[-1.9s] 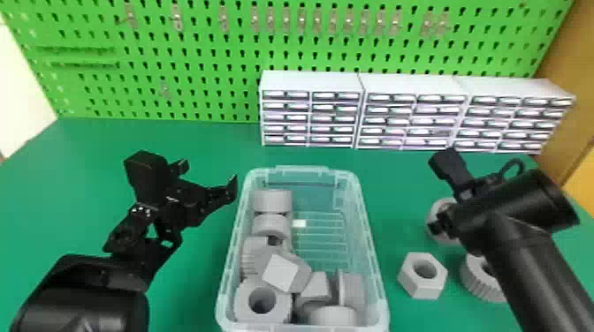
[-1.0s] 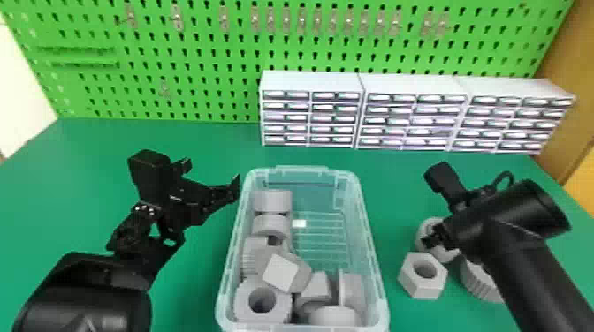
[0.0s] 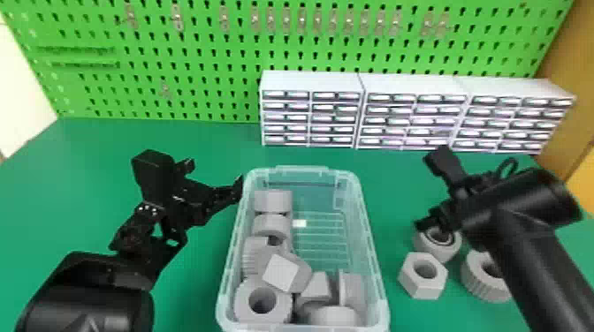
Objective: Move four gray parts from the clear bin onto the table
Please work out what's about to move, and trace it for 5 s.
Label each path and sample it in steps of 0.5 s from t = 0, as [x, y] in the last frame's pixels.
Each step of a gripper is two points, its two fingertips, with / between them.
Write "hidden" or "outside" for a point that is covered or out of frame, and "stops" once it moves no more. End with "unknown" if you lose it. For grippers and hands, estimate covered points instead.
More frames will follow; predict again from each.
robot's left gripper: [200, 162]/[244, 176] [200, 163]/[244, 177] [199, 163]/[243, 177] [198, 162]/[242, 176] [195, 160]/[240, 174] [186, 150]/[232, 164] [182, 144]/[228, 159] [181, 142]/[228, 157] [182, 142]/[229, 157] [181, 140]/[229, 155] [180, 137]/[228, 152]
robot's right gripper: [416, 226]/[434, 216] [430, 173]/[451, 164] [476, 157]/[501, 153] [511, 153]/[540, 152] [537, 154]/[572, 154] [535, 151]/[571, 152] [533, 152]/[570, 153] [535, 151]/[577, 152] stops

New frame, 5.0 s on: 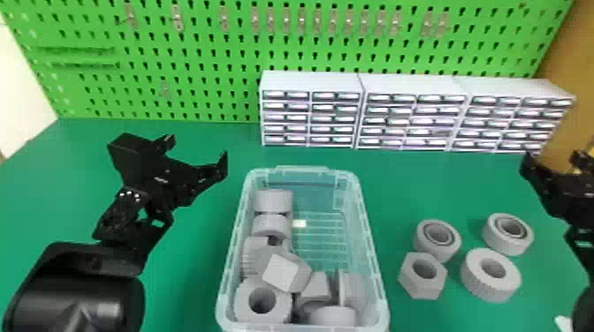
robot's left gripper: [180, 137]/[228, 152] [173, 132]/[222, 146] [147, 129]/[202, 139] [143, 125]/[198, 134] stops

